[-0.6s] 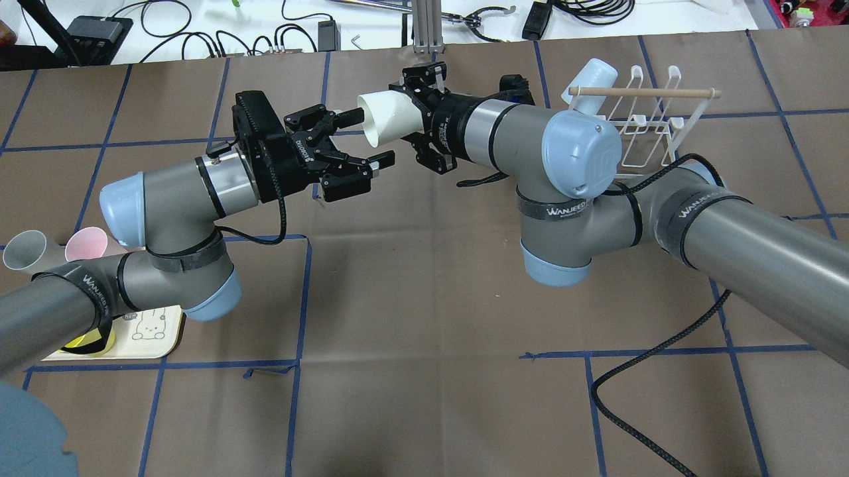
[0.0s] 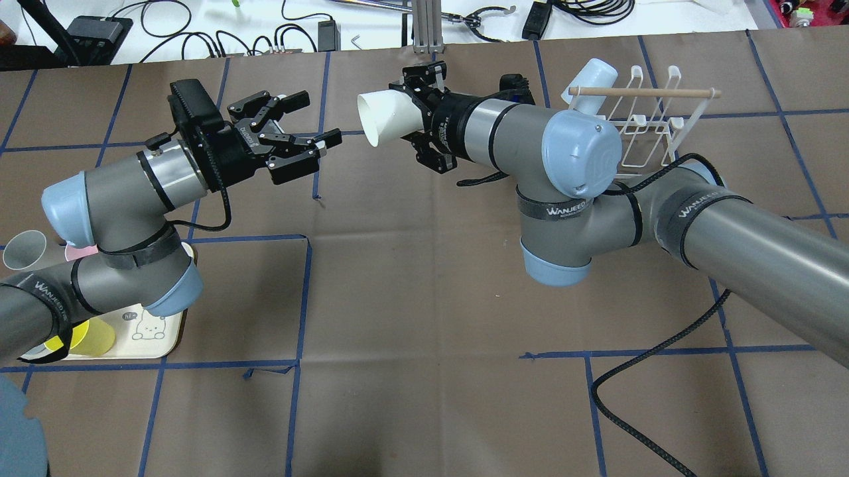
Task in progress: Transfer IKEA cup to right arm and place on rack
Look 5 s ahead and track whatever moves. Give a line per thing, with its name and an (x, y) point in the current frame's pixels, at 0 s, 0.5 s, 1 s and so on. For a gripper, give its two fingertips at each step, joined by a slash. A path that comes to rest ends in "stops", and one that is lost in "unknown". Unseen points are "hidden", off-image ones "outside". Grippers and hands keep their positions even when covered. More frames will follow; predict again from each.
white cup: (390, 117) (454, 89) (517, 61) (577, 43) (633, 36) (678, 31) (678, 36) (677, 49) (674, 67) (667, 92) (665, 91)
robot's left gripper: (301, 95)/(332, 128) (260, 57)/(297, 76) (251, 55)/(298, 54) (240, 118)/(294, 114) (205, 151)/(268, 146) (202, 170)/(266, 165) (200, 163)/(264, 159) (195, 156)/(261, 152) stops
robot's right gripper: (396, 86)/(403, 129) (435, 59)/(442, 100) (509, 27)/(528, 59) (575, 1)/(604, 20) outside (665, 0)/outside (666, 9)/(704, 5) (662, 32)/(699, 29) (656, 49)/(695, 46) (653, 48)/(703, 44) (658, 31)/(710, 27)

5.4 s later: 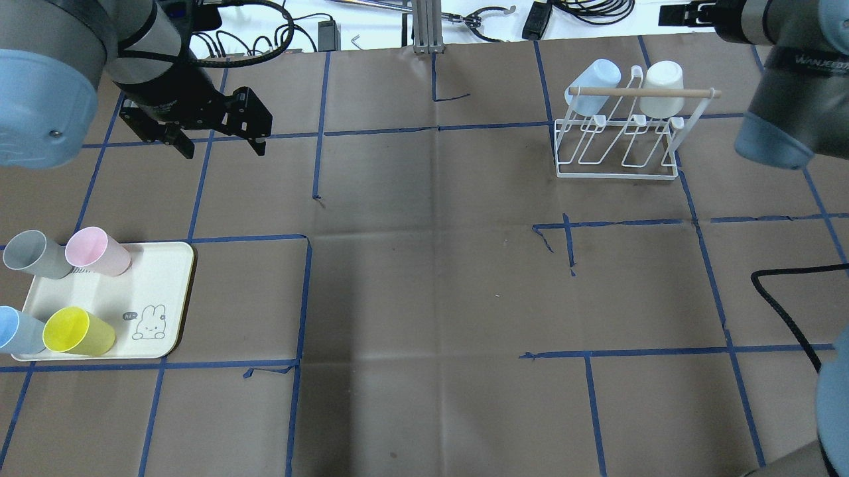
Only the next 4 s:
robot's right gripper: (666, 12)/(722, 8) (656, 30)/(714, 31) (621, 88)/(679, 96) (606, 114)/(669, 123) (603, 163)/(675, 166) (591, 175)/(661, 176) (586, 169)/(655, 171) (579, 163)/(647, 166) (578, 163)/(646, 166)

